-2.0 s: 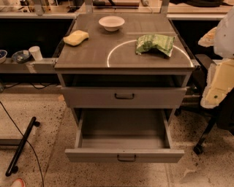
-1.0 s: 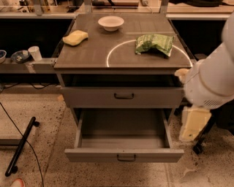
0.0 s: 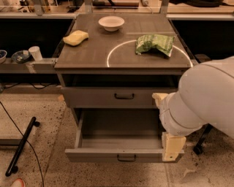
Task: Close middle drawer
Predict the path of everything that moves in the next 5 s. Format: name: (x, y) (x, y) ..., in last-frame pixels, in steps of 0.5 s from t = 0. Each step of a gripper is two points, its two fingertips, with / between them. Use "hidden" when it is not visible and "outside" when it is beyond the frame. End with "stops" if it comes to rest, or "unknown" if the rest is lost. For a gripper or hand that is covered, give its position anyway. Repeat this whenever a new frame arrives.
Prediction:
robot gripper: (153, 95)/(169, 159) (146, 108)/(160, 162) (139, 122)/(152, 164) (142, 128)/(153, 167) (145, 133)/(154, 170) (148, 142)/(155, 170) (153, 154)/(155, 163) (153, 156)/(154, 162) (152, 159)/(153, 164) (151, 161)/(151, 168) (145, 163)/(146, 167)

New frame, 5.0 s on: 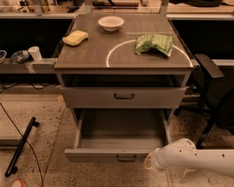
grey drawer with black handle: (124, 137) (124, 136) (124, 132) (124, 128) (124, 128) (124, 128) (124, 128) (124, 128) (124, 127) (124, 122) (124, 120)
robot gripper: (145, 163)/(146, 167) (143, 162)/(144, 166) (144, 153)/(146, 174) (144, 145)/(149, 182) (144, 146)/(148, 179) (144, 148)/(146, 163) (145, 147)/(146, 150) (145, 143)/(145, 147) (145, 142)/(145, 145) (149, 131)/(147, 157) (150, 127)/(147, 161)

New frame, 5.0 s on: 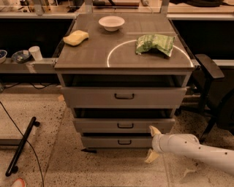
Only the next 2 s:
robot gripper: (150, 127)/(147, 161) (149, 129)/(146, 158) (144, 133)/(143, 149) (145, 129)/(143, 148) (147, 125)/(144, 154)

